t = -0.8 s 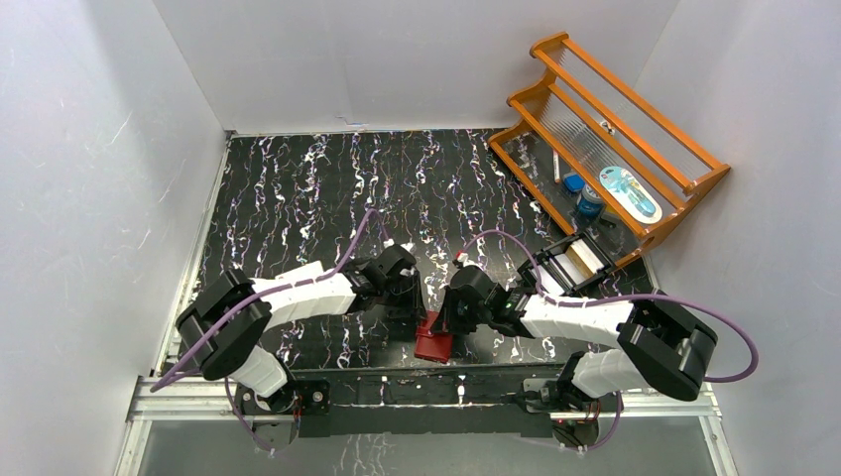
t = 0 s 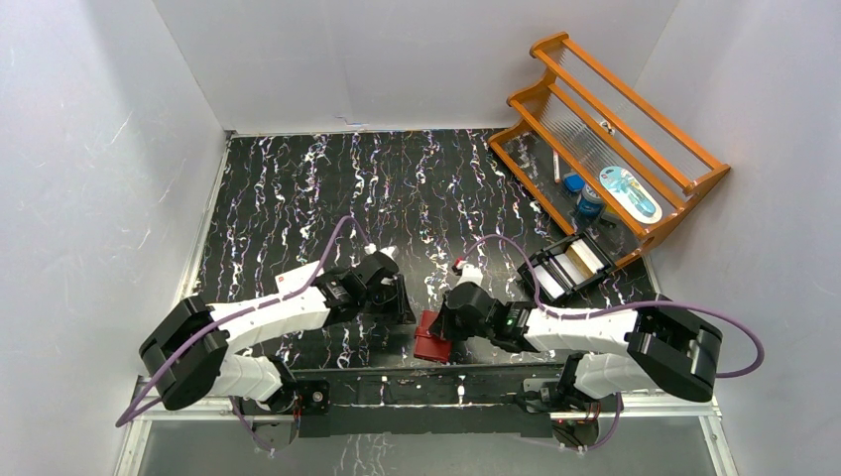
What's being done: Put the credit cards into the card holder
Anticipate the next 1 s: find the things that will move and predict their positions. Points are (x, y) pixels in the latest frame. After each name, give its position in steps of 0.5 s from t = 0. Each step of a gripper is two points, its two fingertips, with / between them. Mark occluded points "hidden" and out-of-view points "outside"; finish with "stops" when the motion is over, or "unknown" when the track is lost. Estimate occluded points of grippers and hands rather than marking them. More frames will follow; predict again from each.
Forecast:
robot's left gripper: (409, 320)/(415, 319) (419, 332)/(423, 332) (404, 291)/(415, 290)
robot's right gripper: (434, 330)/(434, 330) (434, 331)/(434, 331) (436, 312)/(452, 312)

